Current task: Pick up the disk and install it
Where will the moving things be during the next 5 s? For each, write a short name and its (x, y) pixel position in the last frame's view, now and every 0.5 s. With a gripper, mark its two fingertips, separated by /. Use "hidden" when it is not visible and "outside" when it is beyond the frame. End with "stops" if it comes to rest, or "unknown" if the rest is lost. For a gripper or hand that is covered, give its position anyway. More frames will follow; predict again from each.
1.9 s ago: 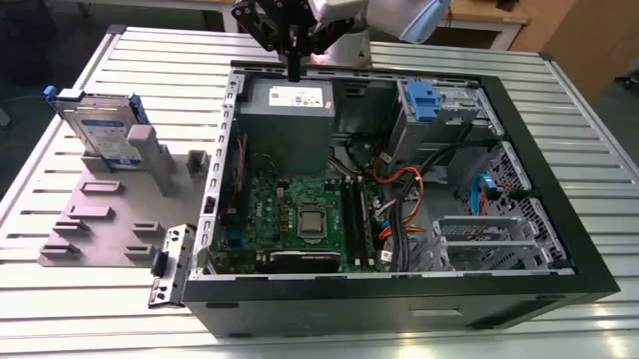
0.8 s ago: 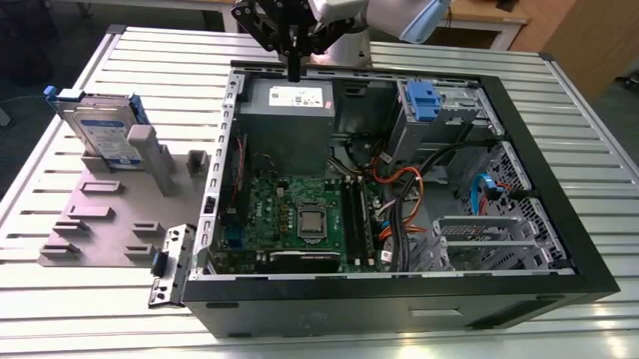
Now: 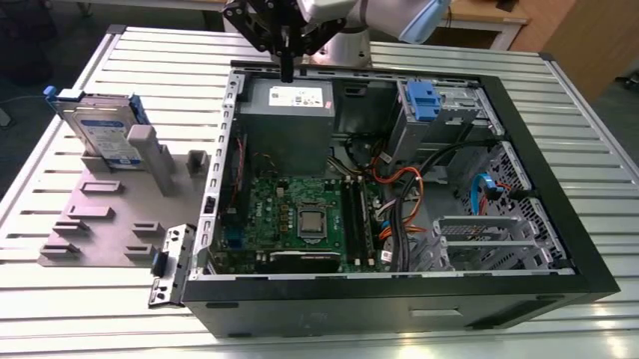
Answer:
gripper: (289, 83)/(289, 83) (283, 83)/(283, 83) (281, 83)/(281, 83) (281, 84)/(281, 83) (281, 84)/(280, 84) (275, 84)/(275, 84) (266, 85)/(266, 85) (256, 85)/(255, 85) (245, 86)/(245, 86) (239, 86)/(238, 86) (234, 86)/(233, 86)

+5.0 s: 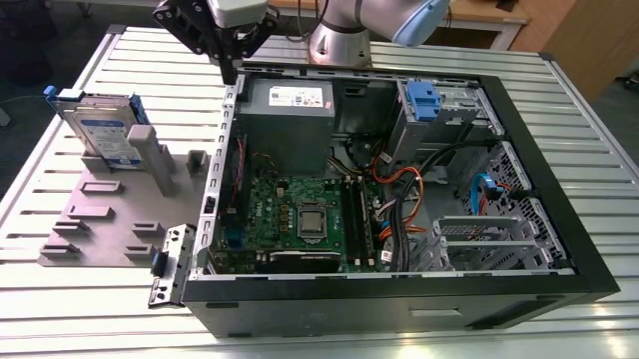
gripper: (234, 86)/(233, 86) (232, 86)/(232, 86) (232, 86)/(232, 86) (231, 86)/(231, 86) (227, 86)/(226, 86) (226, 86)/(225, 86) (225, 86)/(225, 86) (223, 86)/(223, 86) stops

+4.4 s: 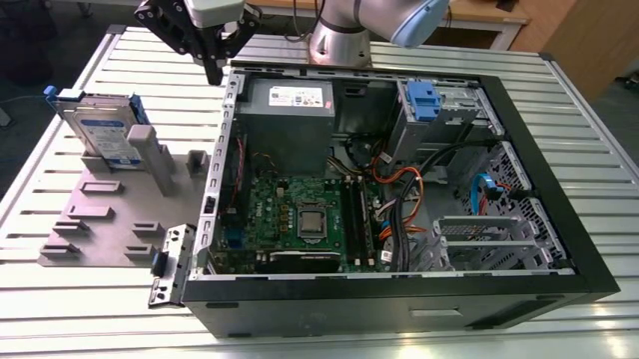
gripper: (220, 86)/(219, 86) (219, 86)/(219, 86) (219, 86)/(219, 86) (211, 87)/(211, 87) (197, 88)/(197, 88) (181, 88)/(180, 88) (166, 87)/(165, 87) (152, 84)/(152, 84) (140, 81)/(140, 81) (123, 81)/(122, 81) (109, 85)/(109, 85)

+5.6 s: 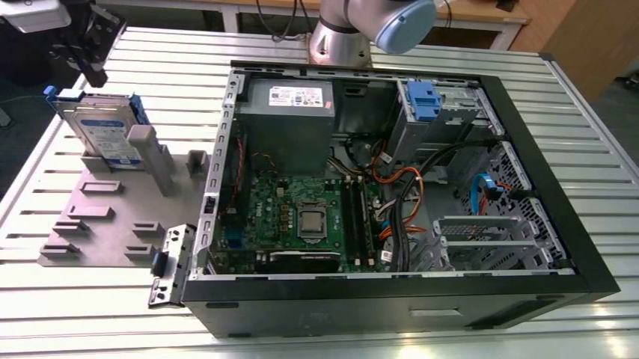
gripper: (104, 90)/(104, 90) (100, 93)/(100, 93) (96, 97)/(96, 96) stops

